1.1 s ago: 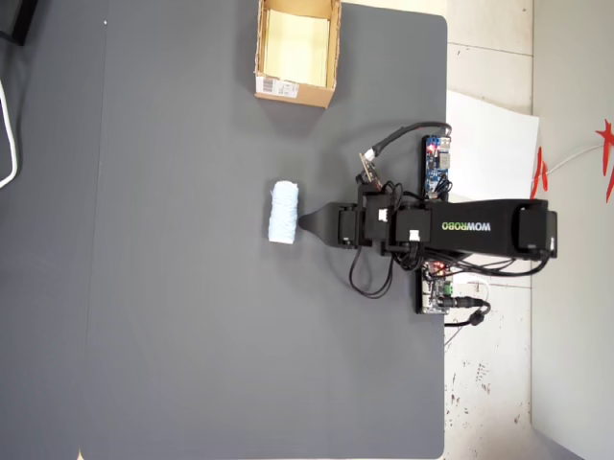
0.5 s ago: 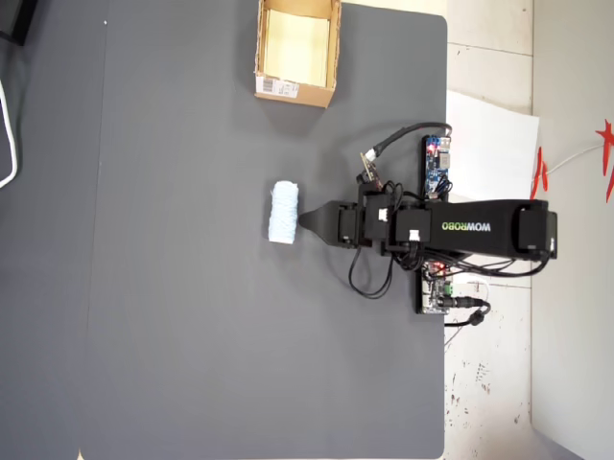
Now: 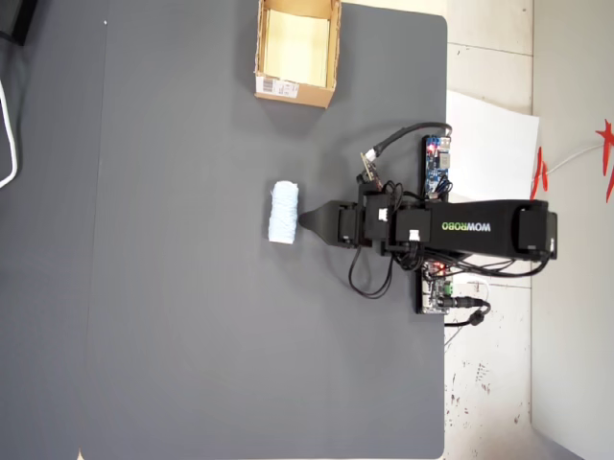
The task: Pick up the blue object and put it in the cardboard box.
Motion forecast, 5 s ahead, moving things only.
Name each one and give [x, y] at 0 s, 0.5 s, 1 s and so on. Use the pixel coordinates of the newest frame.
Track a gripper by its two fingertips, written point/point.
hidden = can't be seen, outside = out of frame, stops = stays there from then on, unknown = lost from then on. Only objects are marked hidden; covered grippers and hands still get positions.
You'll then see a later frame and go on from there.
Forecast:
light blue spool of twine: [283, 212] [283, 212] [283, 212] [284, 213] [281, 213] [287, 208] [292, 170] [295, 97] [296, 54] stops
black robot gripper: [298, 220]/[302, 221] [300, 220]/[306, 221] [280, 214]/[309, 217] [269, 210]/[302, 214] [265, 210]/[296, 214] [272, 204]/[299, 210] [280, 161]/[302, 173] [290, 75]/[302, 106] [295, 44]/[301, 82] [291, 94]/[299, 124] [287, 144]/[297, 166]

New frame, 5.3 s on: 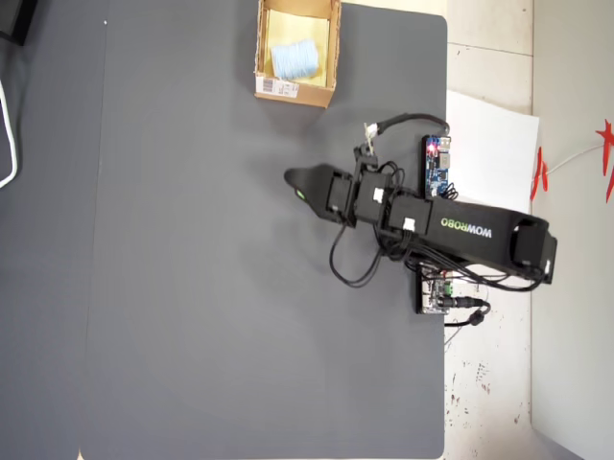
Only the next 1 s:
black robot gripper: [285, 174]/[296, 191] [292, 194]/[299, 203] [298, 214]/[302, 216]

